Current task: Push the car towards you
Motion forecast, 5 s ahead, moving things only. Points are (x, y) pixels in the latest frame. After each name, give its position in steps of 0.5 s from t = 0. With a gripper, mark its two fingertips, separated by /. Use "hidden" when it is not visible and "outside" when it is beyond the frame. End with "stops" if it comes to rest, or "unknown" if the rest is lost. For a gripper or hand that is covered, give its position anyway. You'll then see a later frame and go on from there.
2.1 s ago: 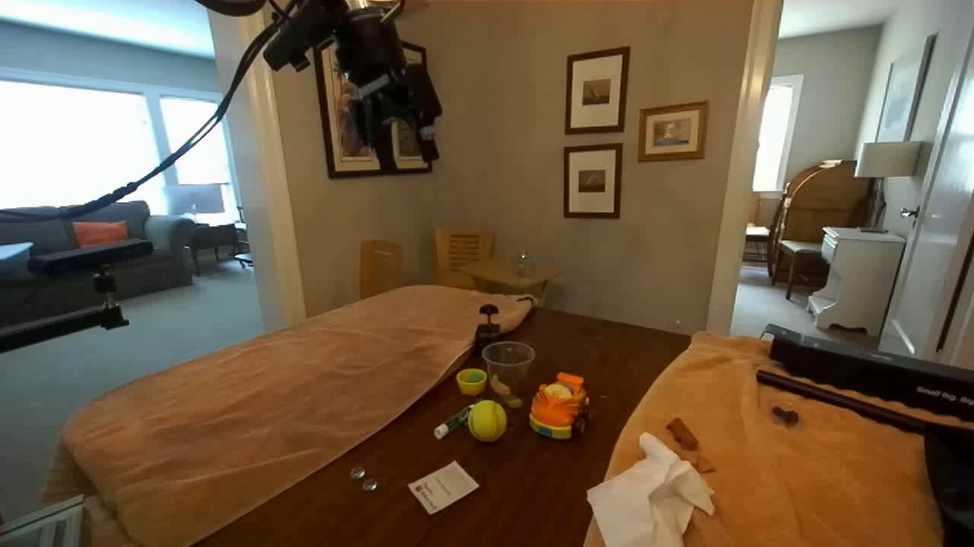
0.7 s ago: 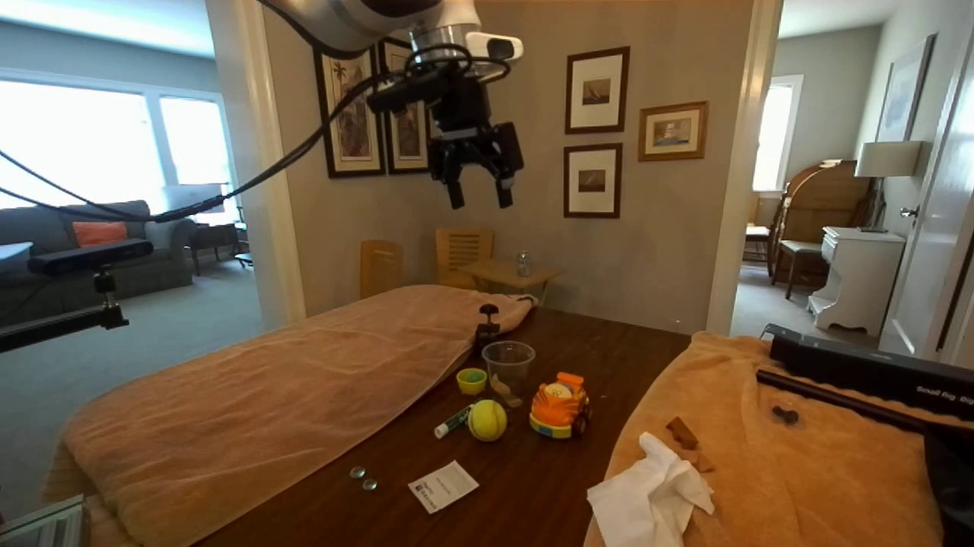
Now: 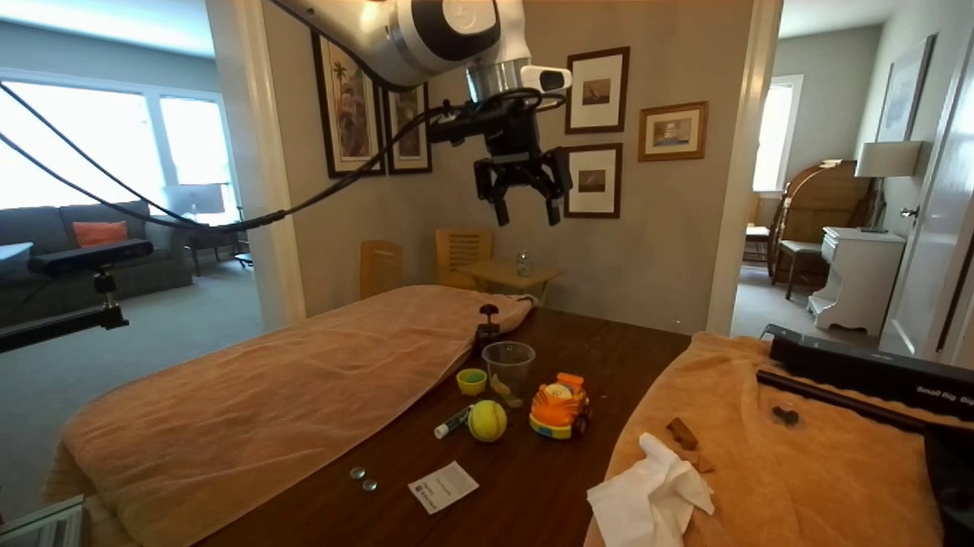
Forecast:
gripper: (555, 224)/(508, 225) (564, 249)/(518, 248) (583, 275)/(537, 271) (606, 292)/(559, 287) (606, 326)/(559, 318) (604, 350)/(560, 339) (603, 361)/(574, 354) (586, 371)/(581, 370) (578, 380)/(578, 380) (576, 388)/(576, 388) (573, 393)/(572, 393)

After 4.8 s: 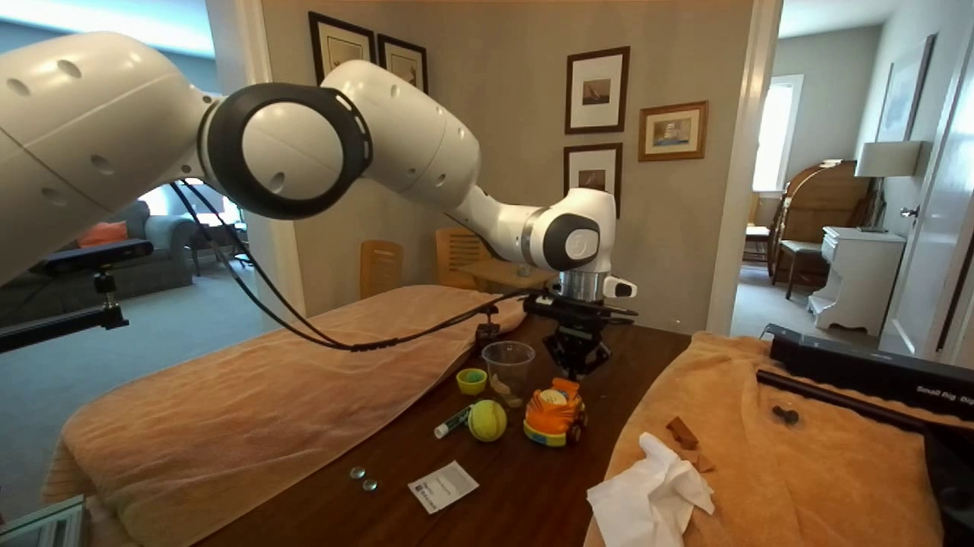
orange toy car: (554, 415) (549, 421) (545, 427) (537, 437) (521, 459) (512, 469) (511, 469) (511, 469) (510, 472) (504, 480) (489, 498)
gripper: (574, 392)/(573, 392) (570, 395)/(569, 395) (561, 403)/(561, 403) (556, 411)/(555, 411) (546, 419)/(545, 419) (533, 429)/(533, 428) (529, 416)/(529, 416) (535, 407)/(534, 407) (536, 437)/(535, 437) (527, 447)/(526, 447) (510, 453)/(509, 452)

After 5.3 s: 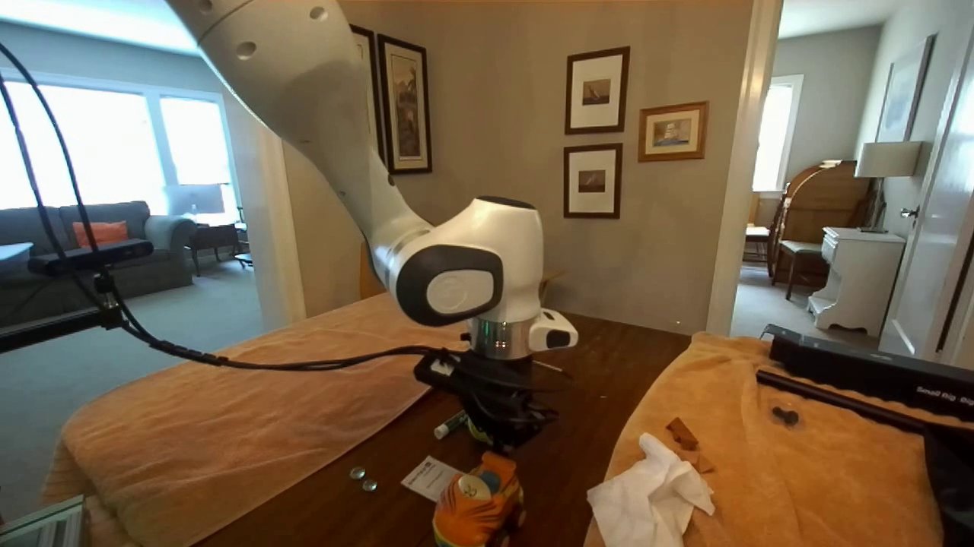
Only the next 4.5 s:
orange toy car: (479, 508) (458, 520) (442, 530) (429, 535) stops
gripper: (502, 462)/(501, 461) (482, 485)/(481, 485) (463, 501)/(463, 501) (450, 500)/(449, 499) (460, 442)/(459, 442) (455, 424)/(455, 424) (446, 417)/(446, 417) (422, 392)/(406, 385) (419, 378)/(389, 363) (415, 365)/(383, 348)

